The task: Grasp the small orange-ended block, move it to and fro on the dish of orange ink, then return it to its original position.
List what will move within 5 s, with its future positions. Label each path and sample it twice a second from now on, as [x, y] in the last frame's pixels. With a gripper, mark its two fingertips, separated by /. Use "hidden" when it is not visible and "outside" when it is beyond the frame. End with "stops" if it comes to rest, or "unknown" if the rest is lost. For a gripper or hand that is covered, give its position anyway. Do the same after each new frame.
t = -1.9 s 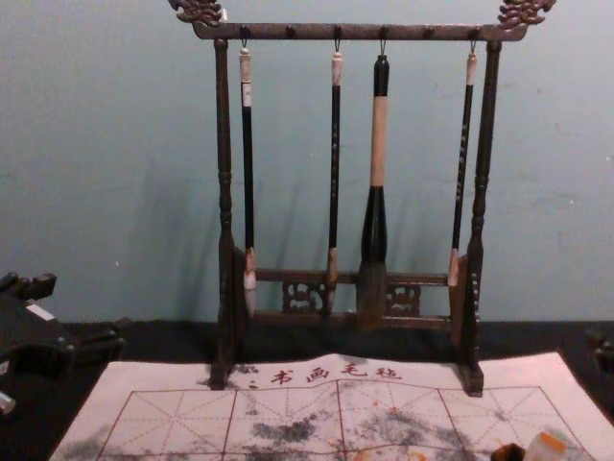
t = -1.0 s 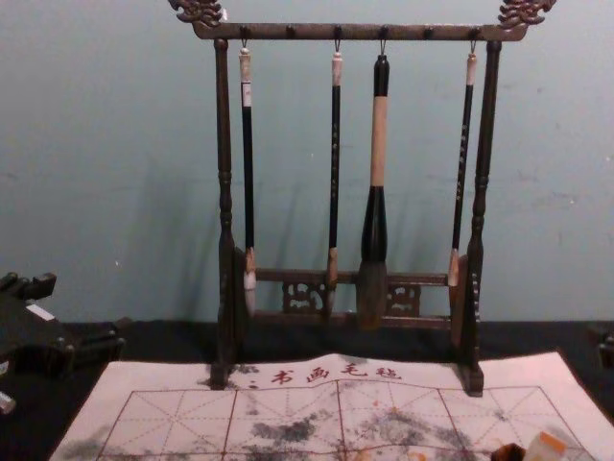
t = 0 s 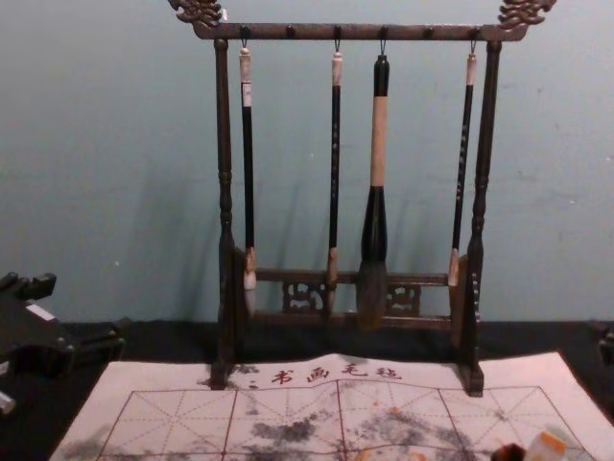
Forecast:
robot's right gripper: [597, 326]/outside [606, 303]/outside [598, 361]/outside [563, 457]/[608, 387] outside/[592, 407] outside/[581, 410] outside/[572, 411] outside/[569, 414] outside/[568, 414] outside/[562, 419] [540, 453]/[554, 432]

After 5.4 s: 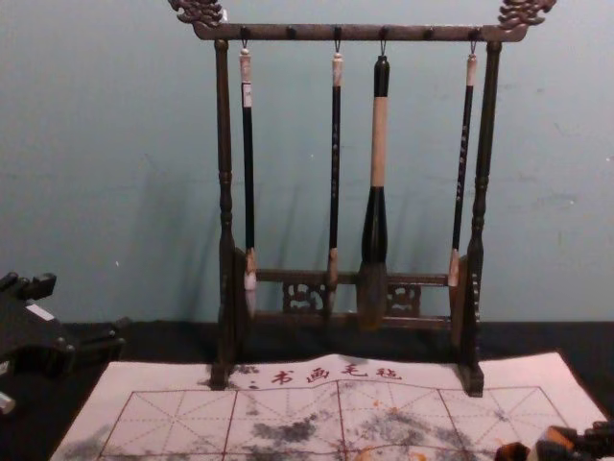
small orange-ended block: [546, 451] [546, 451] [546, 451] [549, 445] [545, 420] [509, 403] [444, 420] [413, 439] [391, 450] [374, 453] [367, 449]
robot's right gripper: [548, 447]/[554, 439] [548, 447]/[554, 439] [545, 450]/[550, 441] [549, 442]/[554, 434] [559, 408]/[565, 400] [525, 363]/[530, 354] [455, 396]/[459, 387] [407, 425]/[411, 414] [390, 450]/[394, 439] [369, 457]/[373, 445] [361, 448]/[365, 436]

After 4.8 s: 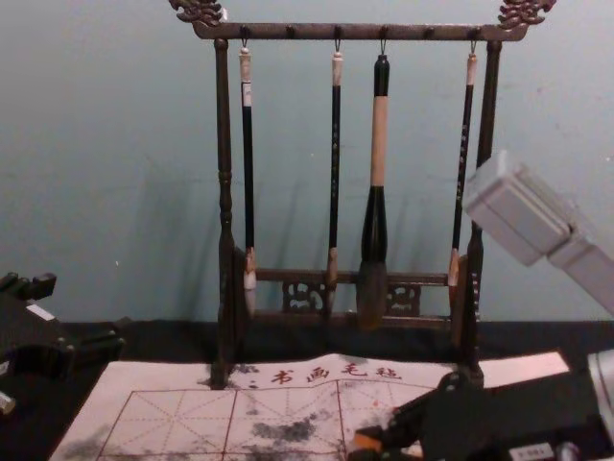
small orange-ended block: [363, 454] [374, 442] [370, 447] [366, 453] [369, 452] [376, 445] [377, 447] [370, 459] [381, 455] [391, 450] [384, 448]
robot's right gripper: [358, 457]/[362, 445] [375, 435]/[378, 424] [392, 443]/[396, 432] [371, 457]/[374, 446] [350, 453]/[353, 441] [363, 427]/[366, 417] [387, 447]/[390, 436] outside [361, 443]/[364, 432] [387, 439]/[390, 429] [384, 459]/[387, 448]

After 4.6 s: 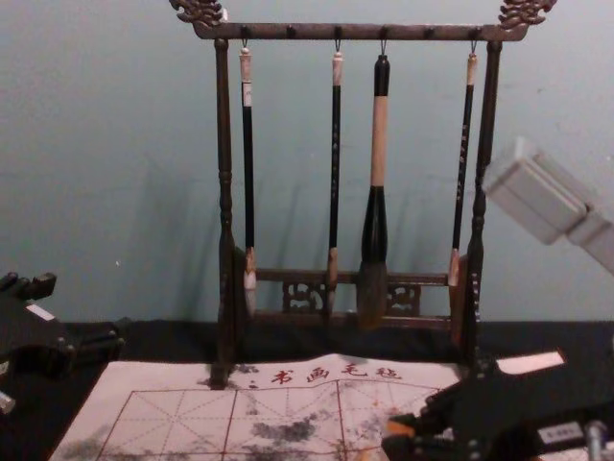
small orange-ended block: [393, 449] [382, 448] [370, 446] [376, 445] [397, 431] [443, 418] [506, 414] [545, 415] [547, 425] [542, 432] [539, 439]
robot's right gripper: [391, 443]/[394, 432] outside/[380, 450] [359, 447]/[362, 436] [376, 436]/[379, 425] [389, 422]/[393, 412] [459, 371]/[463, 362] [531, 378]/[535, 368] [551, 391]/[555, 381] [550, 400]/[554, 391] [543, 412]/[547, 403] [533, 434]/[537, 425]

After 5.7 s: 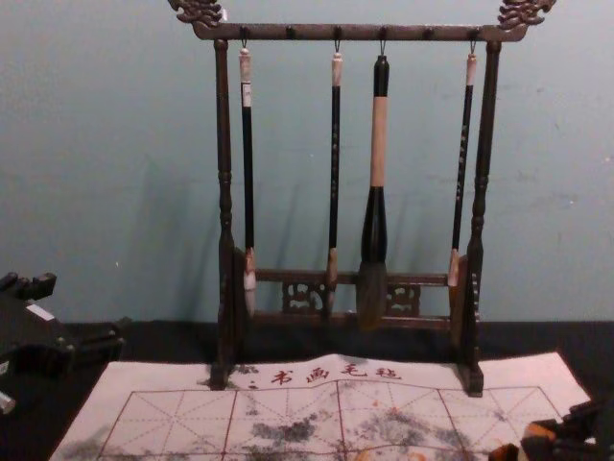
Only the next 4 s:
robot's right gripper: [532, 445]/[536, 436] [532, 445]/[536, 436] [521, 459]/[537, 424] outside/[545, 410] [517, 357]/[563, 303] [594, 382]/outside [609, 423]/outside stops

